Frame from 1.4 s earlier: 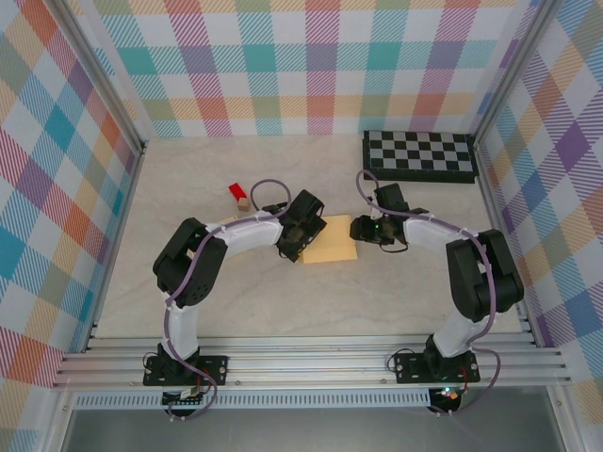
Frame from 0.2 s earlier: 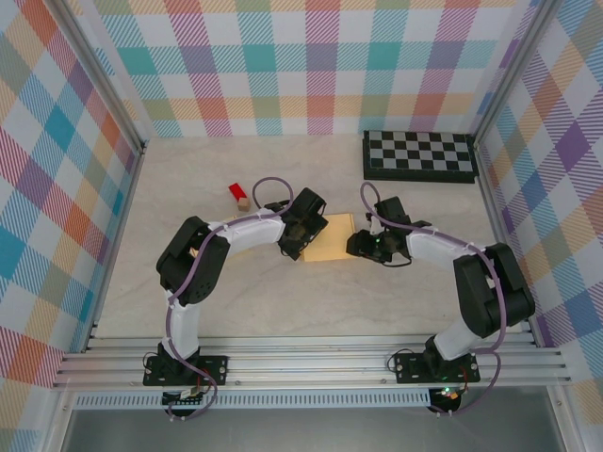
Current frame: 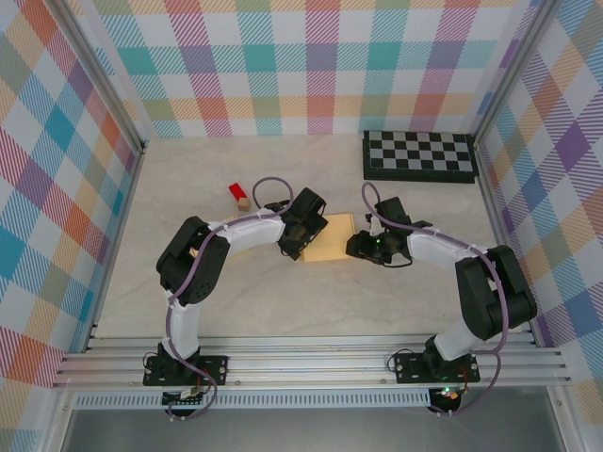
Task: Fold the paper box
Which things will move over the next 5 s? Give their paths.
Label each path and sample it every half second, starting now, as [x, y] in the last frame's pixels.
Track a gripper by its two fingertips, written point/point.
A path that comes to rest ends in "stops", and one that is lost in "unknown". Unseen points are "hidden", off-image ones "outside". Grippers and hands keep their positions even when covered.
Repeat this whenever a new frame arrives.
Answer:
tan paper box: [329, 237] [330, 236] [330, 235] [331, 234] [331, 231] [331, 229] [332, 229] [332, 228] [331, 224] stops
robot's right gripper: [348, 252]/[359, 256] [348, 254]/[356, 256] [350, 253]/[356, 254] [350, 251]/[356, 252] [351, 248]/[356, 249] [347, 242]/[356, 245] [358, 253]/[364, 255] [359, 245]/[360, 245] [349, 231]/[350, 231] [342, 228]/[343, 229] [326, 254]/[327, 254]

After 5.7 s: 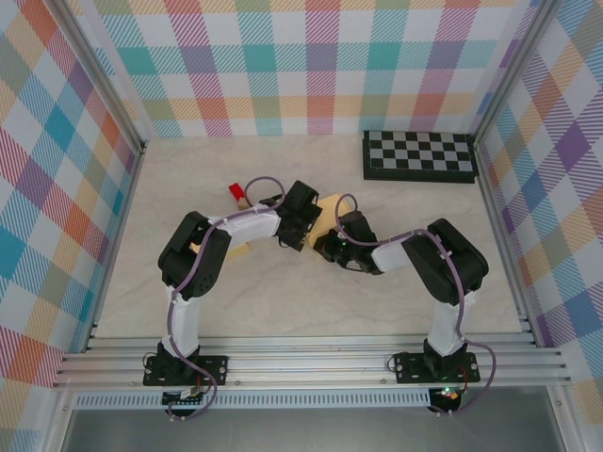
robot's left gripper: [302, 246]/[316, 223] [303, 246]/[316, 222] [301, 239]/[319, 219] [303, 183]/[327, 171] [313, 185]/[331, 181] [327, 199]/[342, 196] [333, 199]/[347, 197] [337, 197]/[349, 194] [335, 199]/[348, 196] [320, 212]/[339, 205] [307, 220]/[325, 212]
robot's right gripper: [315, 246]/[315, 246] [313, 240]/[313, 240] [343, 222]/[344, 223] [368, 233]/[369, 233] [360, 233]/[360, 233] [358, 224]/[359, 224] [356, 219]/[356, 219] [358, 216]/[358, 216] [361, 217]/[361, 217] [368, 217]/[370, 218] [357, 259]/[358, 260]

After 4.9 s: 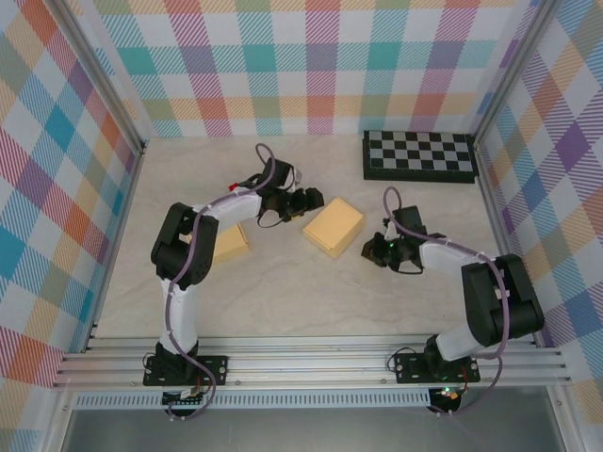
robot's left gripper: [304, 214]/[323, 206] [314, 232]/[332, 225] [313, 230]/[331, 222] [310, 229]/[328, 221] [311, 231]/[329, 222] [310, 231]/[325, 218] [309, 230]/[324, 216] [312, 230]/[330, 218] [312, 210]/[333, 202] [332, 204]/[351, 198] [346, 202]/[365, 197]
robot's right gripper: [362, 254]/[363, 254] [337, 260]/[338, 261] [336, 255]/[337, 255] [355, 252]/[356, 253] [340, 254]/[341, 254] [336, 251]/[336, 251] [335, 251]/[335, 251] [338, 254]/[339, 255] [378, 240]/[379, 241] [373, 232]/[374, 232] [365, 227]/[365, 228]

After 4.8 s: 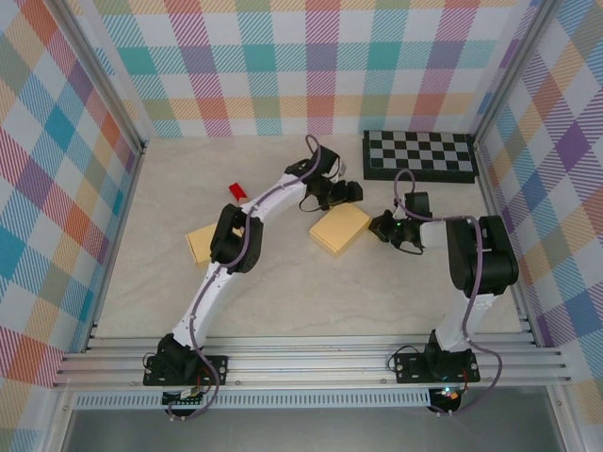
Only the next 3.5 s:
robot's left gripper: [343, 207]/[361, 201] [347, 201]/[365, 195] [318, 188]/[338, 181] [216, 181]/[249, 173] [143, 270]/[176, 250] [152, 251]/[181, 233] [182, 234]/[213, 226] [182, 226]/[213, 220]
robot's right gripper: [368, 228]/[368, 228] [363, 231]/[363, 231] [349, 248]/[349, 249] [396, 211]/[417, 217] [411, 232]/[446, 238] [407, 225]/[439, 228] [397, 218]/[429, 218] [398, 217]/[429, 217]

